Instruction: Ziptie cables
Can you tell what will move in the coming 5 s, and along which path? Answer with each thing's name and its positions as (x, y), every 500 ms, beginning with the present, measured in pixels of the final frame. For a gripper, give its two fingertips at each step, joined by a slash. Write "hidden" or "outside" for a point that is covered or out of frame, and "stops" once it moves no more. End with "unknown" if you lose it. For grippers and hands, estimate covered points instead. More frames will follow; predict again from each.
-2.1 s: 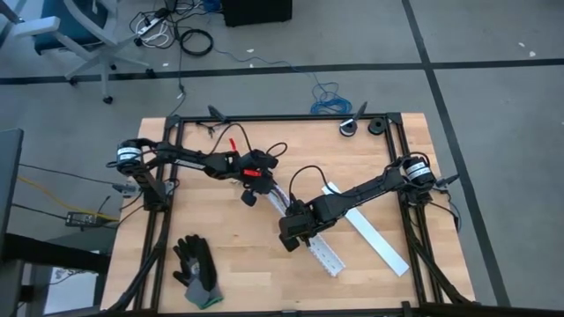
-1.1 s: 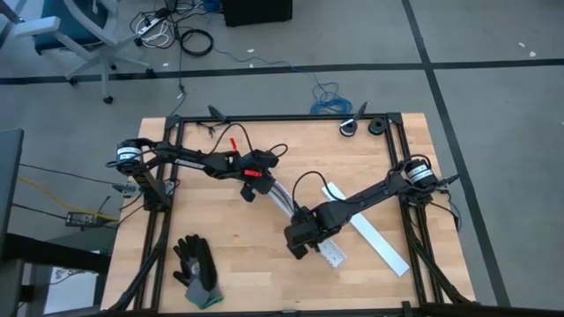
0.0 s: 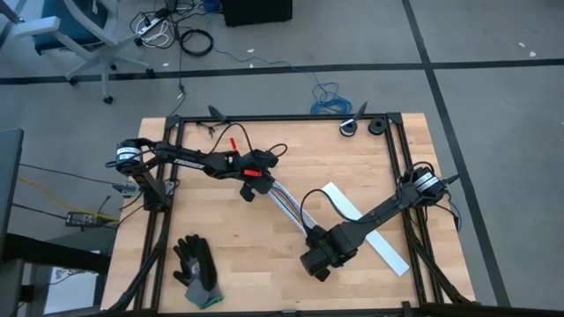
white slotted cable duct: (301, 219) (301, 217) (301, 217) (305, 220) (308, 223) (312, 225) (307, 217) (303, 210) stops
black zip tie: hidden (345, 222) (345, 224) (346, 223) (347, 223) (348, 223) (345, 212) (342, 203) stops
red and black cable bundle: (290, 204) (290, 203) (291, 204) (298, 211) (304, 217) (311, 224) (307, 215) (304, 208) stops
robot's left gripper: (272, 181)/(272, 181) (273, 181)/(272, 181) (273, 181)/(273, 181) (278, 177)/(276, 180) (279, 183)/(276, 189) (294, 194)/(290, 200) (295, 196)/(294, 196) (287, 186)/(286, 186) stops
robot's right gripper: (329, 255)/(330, 254) (329, 255)/(332, 250) (328, 256)/(331, 252) (333, 266)/(336, 263) (334, 270)/(337, 268) (335, 279)/(338, 277) (330, 274)/(332, 272) (321, 261)/(322, 259) (335, 249)/(336, 248) (346, 237)/(346, 237) (331, 248)/(331, 248)

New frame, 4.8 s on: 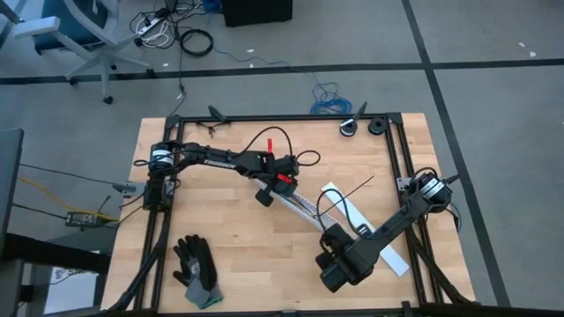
robot's left gripper: (285, 187)/(284, 188) (284, 188)/(284, 188) (284, 188)/(283, 189) (284, 188)/(283, 189) (283, 189)/(283, 190) (283, 189)/(283, 190) (283, 189)/(283, 189) (287, 187)/(286, 190) (291, 180)/(287, 187) (300, 186)/(295, 194) (302, 186)/(297, 193)
robot's right gripper: (341, 242)/(341, 242) (337, 245)/(337, 245) (348, 235)/(348, 235) (334, 249)/(334, 249) (348, 234)/(348, 234) (345, 235)/(345, 235) (349, 241)/(349, 241) (360, 249)/(360, 249) (366, 246)/(366, 246) (361, 216)/(361, 216) (372, 191)/(372, 191)

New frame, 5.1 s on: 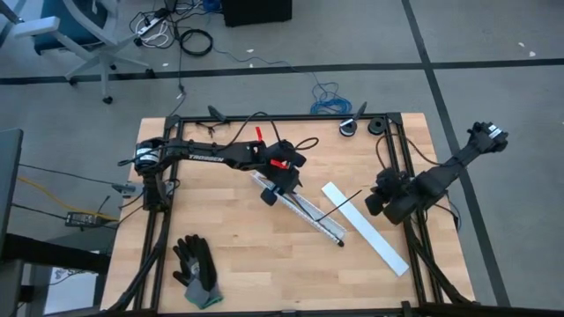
white slotted cable duct: (298, 205) (298, 204) (298, 203) (299, 203) (300, 202) (297, 189) (283, 180) (274, 180) stops
black zip tie: (337, 207) (338, 205) (339, 202) (340, 200) (342, 199) (340, 185) (319, 171) (311, 168) stops
red and black cable bundle: (300, 207) (300, 205) (300, 204) (300, 203) (301, 203) (299, 189) (285, 180) (277, 180) stops
robot's left gripper: (302, 185)/(297, 192) (298, 183)/(295, 192) (299, 187)/(294, 203) (298, 189)/(293, 204) (311, 186)/(305, 201) (304, 178)/(300, 191) (283, 173)/(280, 184) (275, 173)/(273, 184) stops
robot's right gripper: (370, 190)/(370, 190) (368, 193)/(368, 193) (368, 198)/(368, 198) (367, 198)/(367, 198) (367, 198)/(367, 198) (367, 198)/(367, 198) (359, 202)/(360, 200) (350, 204)/(358, 196) (345, 205)/(356, 194) (346, 203)/(352, 196) (346, 203)/(350, 197)

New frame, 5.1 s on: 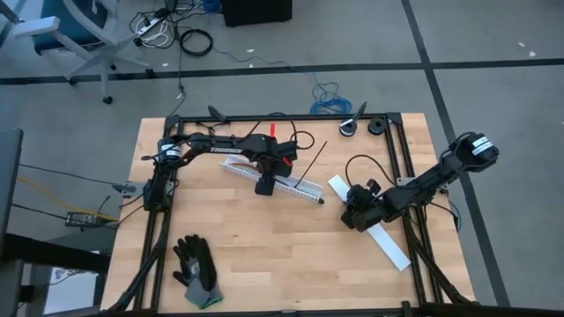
black zip tie: (309, 167) (310, 165) (312, 164) (312, 163) (313, 162) (314, 160) (310, 160) (303, 161) stops
robot's left gripper: (273, 172)/(271, 183) (275, 169)/(272, 184) (285, 161)/(283, 177) (313, 173)/(307, 190) (320, 174)/(315, 190) (318, 174)/(314, 190) (315, 177)/(312, 193) (311, 181)/(308, 196) (316, 181)/(313, 196) (321, 185)/(318, 198) (320, 187)/(317, 198)

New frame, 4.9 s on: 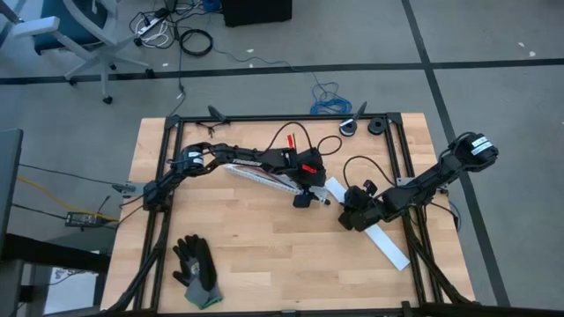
white slotted cable duct: (275, 180) (273, 179) (271, 178) (270, 176) (267, 173) (265, 169) (260, 171) (253, 175) stops
black zip tie: (300, 163) (298, 161) (298, 160) (296, 159) (293, 155) (290, 150) (289, 153) (275, 159) (268, 161) stops
red and black cable bundle: (278, 180) (276, 178) (274, 178) (272, 176) (270, 172) (267, 168) (263, 170) (257, 176) stops
robot's left gripper: (322, 187)/(318, 199) (316, 185)/(314, 196) (315, 186)/(312, 196) (312, 186)/(309, 196) (308, 180)/(306, 189) (306, 176)/(304, 186) (301, 177)/(299, 187) (295, 179)/(294, 190) stops
robot's right gripper: (340, 204)/(344, 197) (336, 200)/(340, 193) (333, 198)/(340, 187) (332, 196)/(341, 185) (335, 195)/(342, 184) (333, 192)/(339, 181) (329, 191)/(334, 182) (329, 192)/(334, 183) (329, 193)/(333, 183) (328, 198)/(334, 184) (327, 202)/(333, 188)

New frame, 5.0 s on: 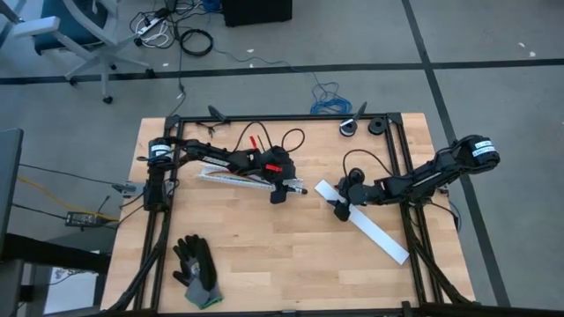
robot's right gripper: (327, 202)/(333, 188) (331, 202)/(337, 189) (331, 197)/(334, 190) (328, 203)/(332, 193) (324, 206)/(328, 194) (319, 192)/(323, 180) (332, 199)/(340, 184) (338, 203)/(349, 193) (330, 209)/(340, 198) (328, 210)/(339, 196) (335, 205)/(346, 192)

